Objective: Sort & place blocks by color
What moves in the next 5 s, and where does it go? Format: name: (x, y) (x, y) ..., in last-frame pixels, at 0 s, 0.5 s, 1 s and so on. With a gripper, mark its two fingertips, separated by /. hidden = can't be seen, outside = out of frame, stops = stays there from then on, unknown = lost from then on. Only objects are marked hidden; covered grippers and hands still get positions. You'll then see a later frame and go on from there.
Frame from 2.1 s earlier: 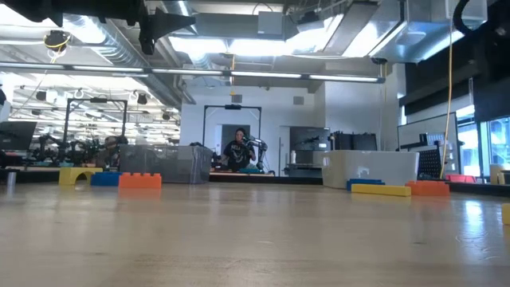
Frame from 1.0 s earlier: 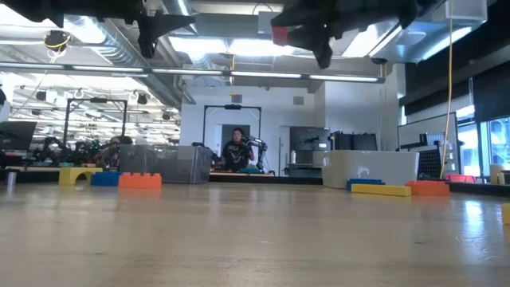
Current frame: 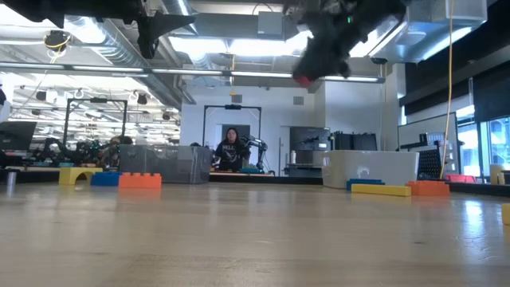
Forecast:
red block: (303, 78) (374, 138) hidden hidden hidden hidden hidden hidden hidden hidden hidden
robot's left gripper: (195, 20)/outside (195, 22)/outside (195, 25)/(194, 2) (195, 25)/(194, 2) (195, 25)/(194, 1) (195, 24)/outside (195, 23)/(194, 0) (195, 22)/(194, 1) (195, 30)/(196, 9) (120, 135)/(134, 132) (115, 159)/(129, 159)
robot's right gripper: (294, 78)/(299, 83) (370, 147)/(377, 147) (379, 173)/(386, 171) (361, 175)/(368, 174) (360, 175)/(374, 174) (345, 130)/(360, 137) outside/(313, 32) outside stops

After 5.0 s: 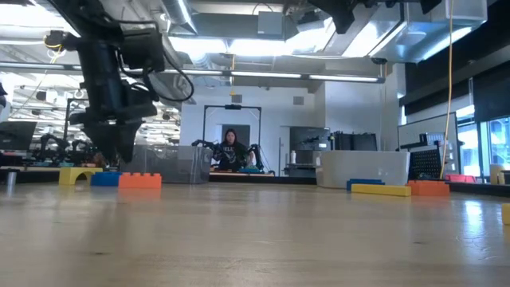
plain blue block: (106, 179) (106, 179) (106, 179) (107, 179) (164, 94) (216, 22) hidden hidden hidden hidden (167, 145)
robot's left gripper: (115, 159)/(129, 159) (114, 169)/(128, 171) (110, 178)/(124, 182) (112, 178)/(120, 180) (172, 90)/(177, 85) (223, 28)/(226, 17) (231, 14)/(233, 2) (85, 24)/outside (36, 3)/outside (171, 67)/(174, 64) (173, 130)/(178, 130)
robot's right gripper: outside outside outside outside outside/(307, 10) outside/(292, 19) outside/(289, 19) outside/(291, 23) stops

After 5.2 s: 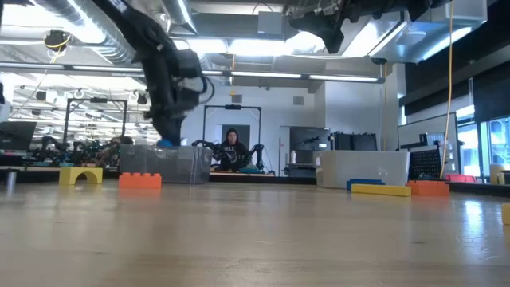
plain blue block: (167, 145) (171, 173) (175, 176) stops
robot's left gripper: (172, 145)/(176, 146) (169, 167)/(175, 168) (176, 156)/(186, 157) (218, 79)/(226, 66) (198, 27)/(197, 3) (198, 22)/outside stops
robot's right gripper: outside/(291, 25) outside/(291, 25) outside/(291, 25) outside/(289, 22) outside/(289, 21) outside/(289, 22) (360, 121)/(379, 132) (352, 171)/(374, 172) (351, 182)/(371, 181) (348, 183)/(366, 184) (340, 177)/(357, 182)

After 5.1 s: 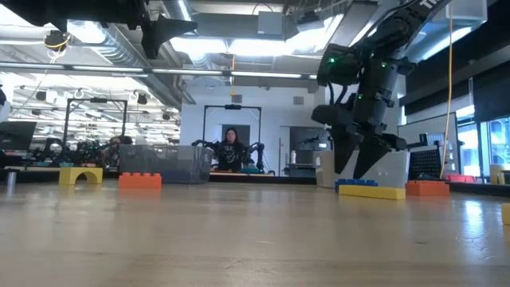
blue notched block: (356, 186) (357, 186) (357, 186) (358, 186) (345, 121) (330, 67) (308, 56) (280, 34) (259, 11) (258, 8) (256, 3)
robot's left gripper: (198, 25)/outside (198, 26)/outside (198, 26)/outside (198, 26)/outside (198, 27)/(195, 0) (197, 29)/(195, 3) (199, 32)/(198, 4) (243, 61)/(248, 33) (258, 33)/(258, 1) (260, 23)/outside (265, 21)/outside
robot's right gripper: (337, 172)/(354, 178) (334, 172)/(349, 176) (336, 175)/(346, 178) (336, 190)/(347, 192) (339, 151)/(345, 153) (321, 34)/(321, 49) (319, 26)/(318, 42) (258, 19)/(258, 36) outside/(247, 6) outside/(247, 6) outside

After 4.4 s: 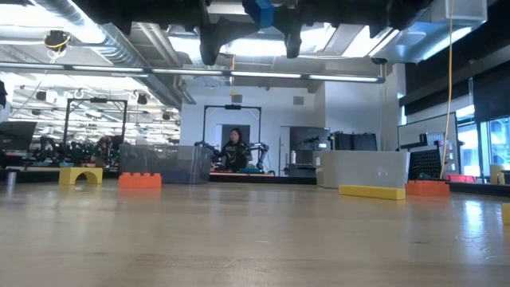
blue notched block: (258, 10) (257, 3) (254, 4) (242, 10) (189, 9) (169, 9) (169, 9) hidden hidden hidden hidden
robot's left gripper: (259, 27)/outside (262, 24)/outside (265, 20)/outside (254, 30)/(254, 15) (194, 9)/outside (181, 15)/(179, 1) (181, 15)/(180, 1) (173, 12)/outside outside outside outside
robot's right gripper: outside/(247, 8) outside outside outside/(245, 15) (297, 5)/(298, 44) (328, 1)/(325, 43) outside/(325, 40) outside/(325, 40) (329, 3)/(325, 44) (329, 8)/(326, 48) (329, 8)/(326, 48)

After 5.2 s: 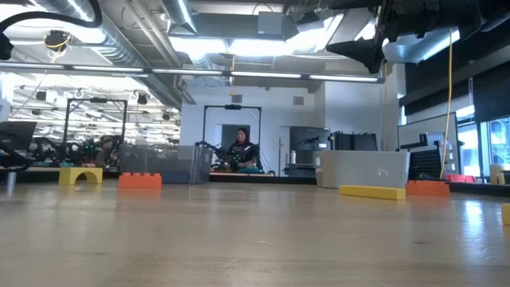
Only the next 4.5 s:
robot's left gripper: outside outside (93, 21)/outside (128, 34)/outside outside outside outside outside outside (175, 38)/(175, 38)

